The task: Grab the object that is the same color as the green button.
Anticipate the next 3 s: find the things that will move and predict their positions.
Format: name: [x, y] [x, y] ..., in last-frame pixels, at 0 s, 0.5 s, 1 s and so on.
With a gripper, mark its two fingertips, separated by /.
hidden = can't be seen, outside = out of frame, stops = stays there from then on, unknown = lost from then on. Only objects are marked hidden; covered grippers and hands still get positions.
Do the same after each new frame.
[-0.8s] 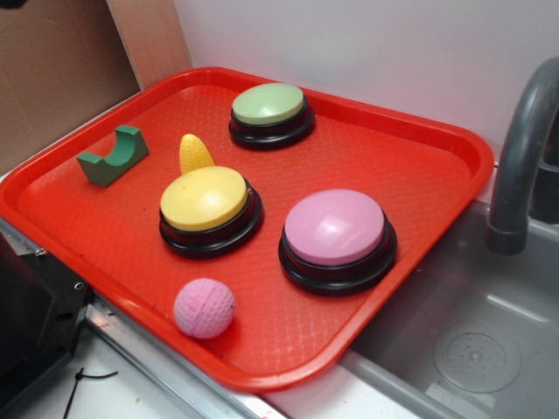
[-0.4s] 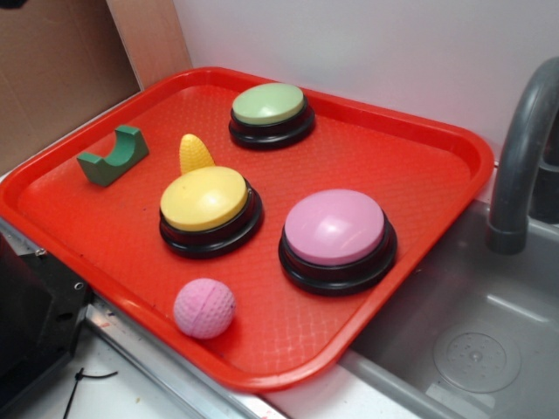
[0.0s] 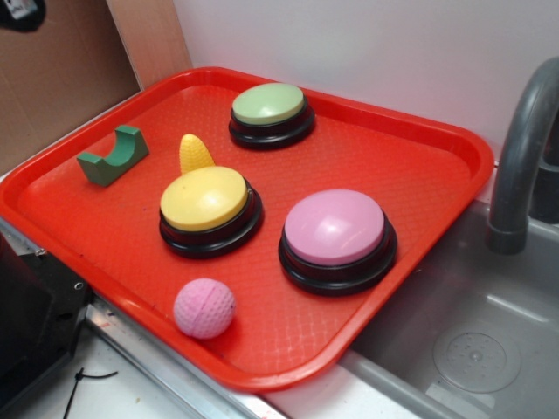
green arch block: [114, 158] [114, 158] [114, 158] [114, 158] [112, 151] [104, 123] [86, 35]
robot's right gripper: outside/[30, 21] [5, 60]/[61, 72] [34, 111]/[88, 123] [68, 159]/[114, 166] [76, 174]/[117, 181] [70, 147]/[103, 153] [52, 58]/[85, 62]

